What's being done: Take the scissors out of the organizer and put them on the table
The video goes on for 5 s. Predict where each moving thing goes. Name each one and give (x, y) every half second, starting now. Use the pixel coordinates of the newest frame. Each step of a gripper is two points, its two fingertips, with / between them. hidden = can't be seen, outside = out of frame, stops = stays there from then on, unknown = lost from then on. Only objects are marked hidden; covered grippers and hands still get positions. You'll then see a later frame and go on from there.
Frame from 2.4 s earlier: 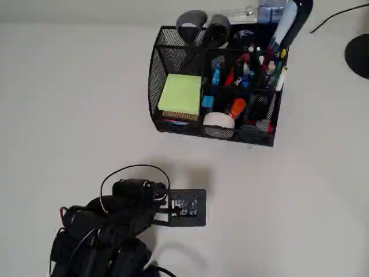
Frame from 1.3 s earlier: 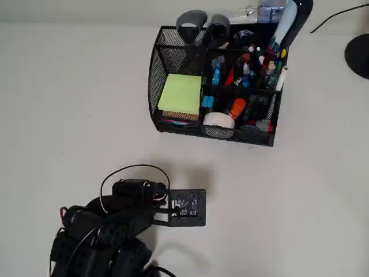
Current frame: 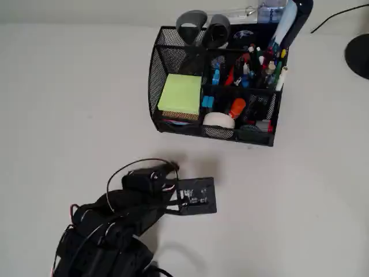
grey-handled scissors: (199, 38) (199, 38) (199, 38) (200, 38) (201, 37) (183, 37) (165, 37) (155, 38) hidden hidden hidden
black robot gripper: (177, 168)/(174, 164) (187, 112)/(183, 101) (197, 56)/(193, 39) (206, 21)/(204, 1) (213, 18)/(217, 2) (196, 18)/(197, 5) (179, 18)/(177, 7) (170, 54)/(167, 45) (173, 143)/(171, 135) (202, 144)/(202, 135) (249, 134)/(251, 125)

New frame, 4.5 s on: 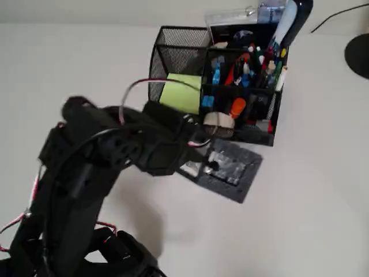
black robot gripper: (202, 144)/(202, 135) (249, 134)/(251, 125) (238, 166)/(243, 156) (226, 163)/(233, 148) (172, 144)/(173, 124) (155, 170)/(154, 154) (169, 192)/(168, 185) (173, 195)/(172, 190) stops

